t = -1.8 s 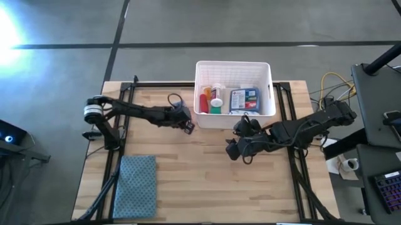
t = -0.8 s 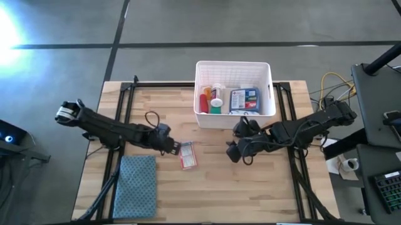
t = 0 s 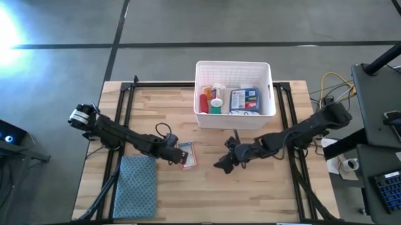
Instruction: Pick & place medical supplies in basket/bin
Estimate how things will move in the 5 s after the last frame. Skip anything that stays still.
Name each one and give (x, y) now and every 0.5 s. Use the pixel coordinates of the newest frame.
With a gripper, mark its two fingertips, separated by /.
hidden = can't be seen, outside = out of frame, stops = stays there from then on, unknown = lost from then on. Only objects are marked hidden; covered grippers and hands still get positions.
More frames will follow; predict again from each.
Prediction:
small red and white plastic packet: (187, 155) (193, 157) (202, 161) (202, 162) (200, 164) (201, 153) (216, 119) (235, 97) stops
robot's left gripper: (177, 153)/(182, 155) (186, 157)/(191, 159) (195, 160)/(200, 161) (196, 160)/(200, 161) (195, 159)/(200, 161) (194, 158)/(197, 160) (185, 139)/(187, 141) (191, 145)/(193, 147) (192, 144)/(194, 146) (190, 137)/(191, 140) (176, 124)/(177, 128)
robot's right gripper: (214, 165)/(219, 161) (207, 166)/(214, 163) (203, 158)/(211, 157) (201, 161)/(207, 159) (205, 161)/(207, 160) (206, 154)/(206, 154) (224, 110)/(224, 110) (240, 94)/(244, 93) (237, 97)/(245, 93) (246, 107)/(249, 99) (258, 123)/(258, 116)

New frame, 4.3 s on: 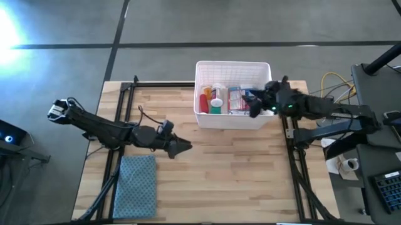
robot's left gripper: (191, 143)/(193, 146) (184, 127)/(185, 131) (166, 125)/(166, 129) (160, 125)/(159, 129) (161, 125)/(160, 129) (162, 128)/(161, 131) (162, 127)/(161, 131) (161, 126)/(161, 131) (161, 126)/(161, 131) (154, 121)/(153, 126) (151, 113)/(151, 118)
robot's right gripper: (242, 97)/(249, 92) (254, 121)/(255, 112) (264, 129)/(262, 119) (265, 132)/(261, 124) (266, 139)/(259, 132) (257, 141)/(253, 138) (268, 149)/(260, 140) (264, 152)/(257, 142) (264, 152)/(257, 142) (267, 150)/(260, 141) (267, 151)/(260, 141)

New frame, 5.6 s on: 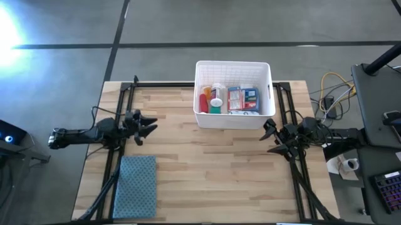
robot's left gripper: (157, 121)/(158, 125) (157, 121)/(158, 126) (157, 121)/(158, 126) (157, 121)/(158, 126) (160, 123)/(161, 128) (161, 125)/(163, 130) stops

